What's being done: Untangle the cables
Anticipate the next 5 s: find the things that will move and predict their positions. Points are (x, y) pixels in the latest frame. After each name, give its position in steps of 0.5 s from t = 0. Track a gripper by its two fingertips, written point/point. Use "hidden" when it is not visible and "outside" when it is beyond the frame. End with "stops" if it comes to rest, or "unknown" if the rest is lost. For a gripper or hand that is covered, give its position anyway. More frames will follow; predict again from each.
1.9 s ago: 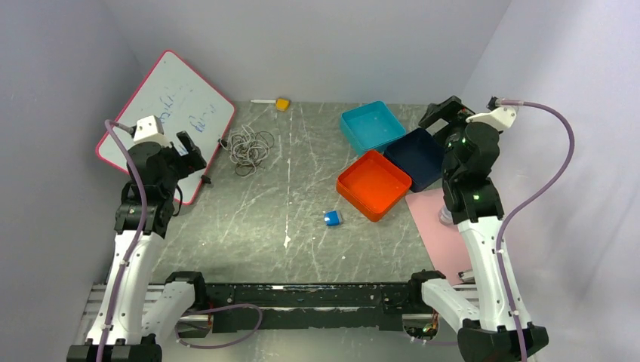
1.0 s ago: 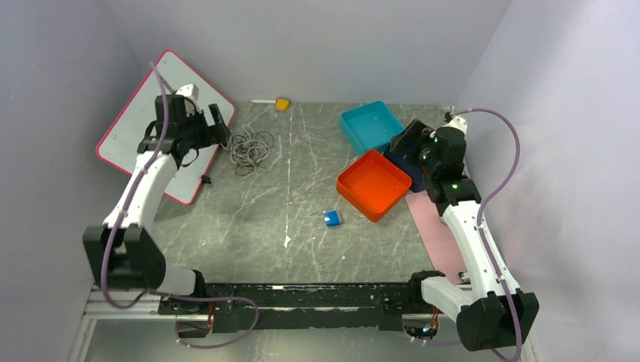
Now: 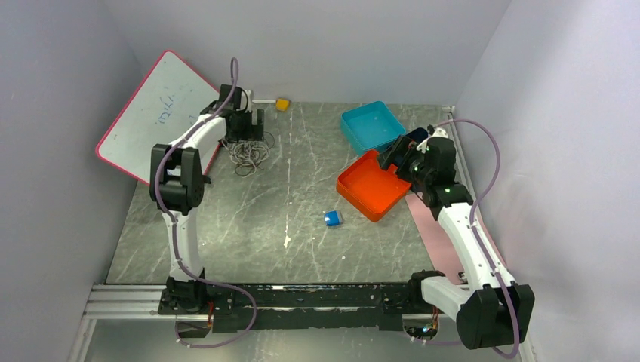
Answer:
tangled bundle of white and dark cables: (248, 149) (256, 161) (264, 173) (275, 188) (289, 204) stops
thin dark brown cable: (252, 148) (261, 159) (269, 170) (282, 183) (297, 198) stops
thin dark brown cable: (249, 148) (257, 160) (265, 171) (276, 185) (290, 200) stops
long thin dark cable: (248, 152) (256, 164) (264, 175) (274, 190) (286, 206) stops
robot's left gripper: (240, 140)/(263, 140) (243, 153)/(260, 154) (256, 165)/(265, 165) (282, 189)/(287, 191) (280, 183)/(298, 187) (253, 186)/(273, 187) (252, 191)/(271, 193) (252, 191)/(270, 195) (249, 192)/(267, 195) (249, 192)/(267, 195) (248, 186)/(266, 189)
robot's right gripper: (378, 157)/(401, 167) (376, 158)/(399, 168) (376, 160)/(398, 169) (376, 162)/(398, 171) (377, 164)/(400, 172) (364, 166)/(388, 172) (323, 175)/(343, 172) (316, 188)/(331, 182) (313, 191)/(323, 186) (312, 189)/(314, 189) (314, 176)/(314, 176)

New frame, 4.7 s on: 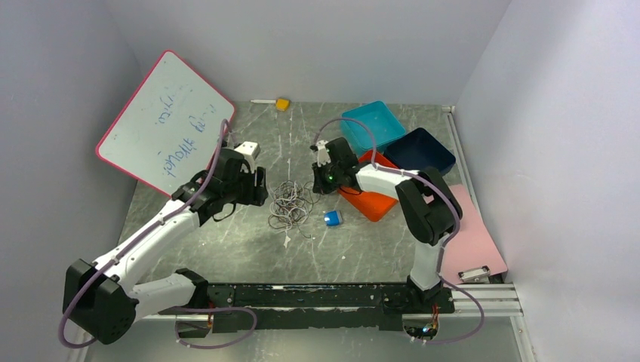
tangled bundle of white and dark cables: (292, 206) (292, 203) (287, 206) (285, 209) (281, 209) (281, 210) (281, 211) (278, 213) stops
thin dark brown cable: (300, 199) (301, 192) (292, 195) (292, 199) (297, 194) (306, 171) (328, 143) (352, 133) (368, 146) (378, 163) (378, 175)
long thin dark cable: (289, 208) (290, 206) (285, 208) (284, 210) (279, 211) (279, 212) (279, 212) (276, 213) stops
robot's left gripper: (249, 190)/(267, 194) (248, 181)/(267, 185) (266, 175)/(286, 178) (279, 190)/(297, 191) (277, 201)/(293, 200) (276, 201)/(292, 200) (275, 201)/(290, 200) (274, 202)/(286, 201) (269, 206)/(279, 205) stops
robot's right gripper: (314, 190)/(314, 190) (312, 171)/(312, 171) (295, 173)/(295, 173) (296, 177)/(296, 177) (298, 164)/(298, 164) (317, 132)/(317, 132) (346, 109)/(346, 109) (376, 100)/(376, 100) (389, 115)/(389, 115) (398, 146)/(398, 146) (385, 163)/(386, 164)

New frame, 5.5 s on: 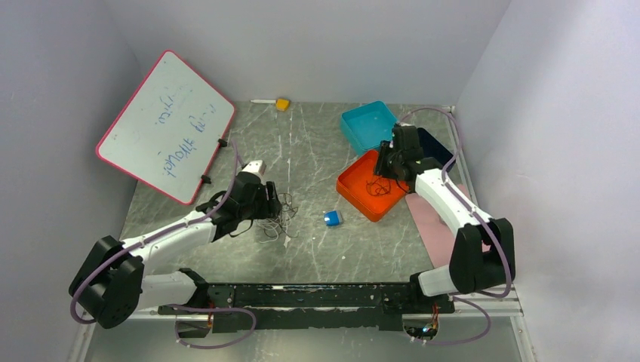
thin dark brown cable: (378, 186) (374, 190) (372, 194) stops
thin dark brown cable: (284, 206) (284, 203) (284, 201) (284, 200) (284, 200) (285, 199) (286, 174) (299, 159) (309, 161) (299, 162) (294, 166)
robot's left gripper: (266, 206)/(282, 206) (264, 207)/(282, 207) (264, 208)/(281, 208) (265, 216)/(276, 217) (266, 218)/(276, 218) (266, 218)/(276, 218) (265, 216)/(276, 216) (264, 216)/(277, 215) (259, 189)/(281, 191) (276, 179)/(294, 190) (293, 185)/(301, 192)
robot's right gripper: (375, 169)/(386, 171) (370, 157)/(383, 159) (309, 185)/(320, 181) (289, 189)/(301, 184) (282, 186)/(292, 180) (283, 185)/(284, 184) (287, 160)/(287, 160) (304, 148)/(304, 148) (319, 153)/(319, 153) (302, 154)/(302, 154) (297, 157)/(297, 157)

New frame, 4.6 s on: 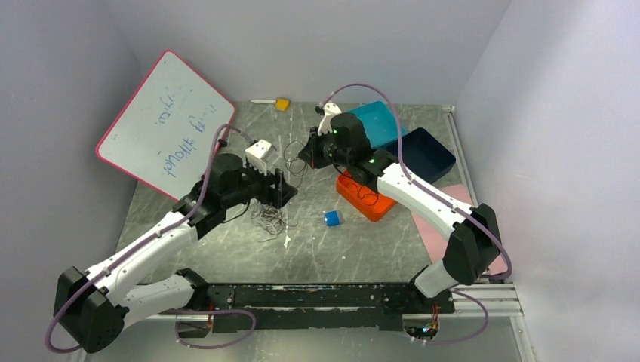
thin dark brown cable: (296, 162) (294, 167) (292, 197) (299, 175) (306, 167) (311, 161) (310, 152) (328, 152) (357, 173) (367, 186) (368, 189)
robot's left gripper: (279, 180)/(297, 191) (296, 189)/(300, 192) (297, 190)/(297, 190) (304, 174)/(304, 174) (310, 166)/(310, 166) (309, 152)/(310, 152) (302, 149)/(302, 149) (311, 162)/(311, 162) (352, 156)/(353, 156) (371, 168)/(371, 168) (372, 170)/(380, 174)
robot's right gripper: (300, 155)/(300, 155) (298, 158)/(298, 158) (315, 164)/(327, 165) (322, 171)/(341, 171) (306, 173)/(322, 168) (307, 173)/(315, 171) (313, 171)/(313, 171) (333, 158)/(333, 158) (389, 161)/(389, 161) (389, 175)/(389, 175) (389, 182)/(389, 182)

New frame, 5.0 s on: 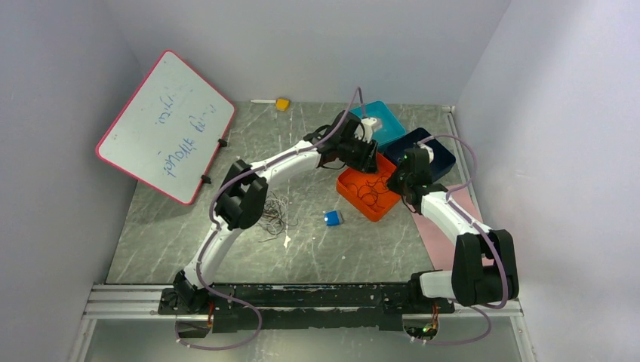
long thin dark cable: (269, 213) (269, 213) (269, 213) (270, 215) (271, 217) (272, 219) (273, 220) (273, 220) (271, 212) (274, 204) (277, 200)
robot's left gripper: (372, 169)/(379, 174) (345, 150)/(356, 155) (305, 169)/(317, 174) (273, 188)/(287, 189) (267, 204)/(280, 202) (277, 207)/(283, 206) (277, 209)/(282, 208) (280, 210)/(281, 210) (278, 198)/(279, 198) (281, 180)/(281, 180) (284, 175)/(285, 175)
robot's right gripper: (389, 182)/(389, 182) (380, 177)/(391, 182) (384, 162)/(399, 168) (338, 172)/(354, 171) (307, 194)/(323, 191) (310, 191)/(326, 188) (309, 192)/(326, 190) (309, 192)/(326, 190) (310, 191)/(327, 189) (307, 182)/(324, 180) (291, 180)/(306, 172)

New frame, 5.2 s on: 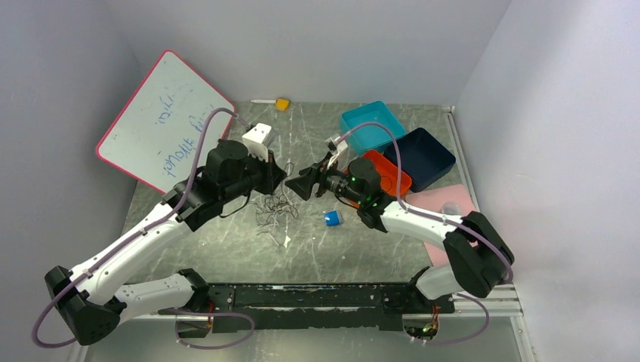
tangled bundle of white and dark cables: (275, 208) (276, 213) (282, 216) (280, 215) (277, 215) (278, 221) (277, 227) stops
long thin dark cable: (279, 198) (280, 195) (283, 194) (280, 192) (280, 187) (279, 165) (274, 146) (272, 135) (273, 132) (279, 137) (277, 137)
robot's left gripper: (286, 174)/(286, 174) (286, 158)/(286, 158) (285, 153)/(285, 153) (281, 146)/(282, 147) (284, 138)/(285, 138) (277, 89)/(278, 89) (263, 50)/(263, 50) (250, 1)/(251, 1) outside outside (240, 4)/(241, 4)
robot's right gripper: (286, 181)/(299, 172) (282, 182)/(292, 173) (284, 180)/(285, 179) (291, 185)/(302, 177) (274, 191)/(281, 181) (271, 206)/(276, 201) (273, 219)/(278, 215) (276, 225)/(282, 220) (277, 227)/(286, 220) (276, 199)/(290, 187) (278, 192)/(285, 186)

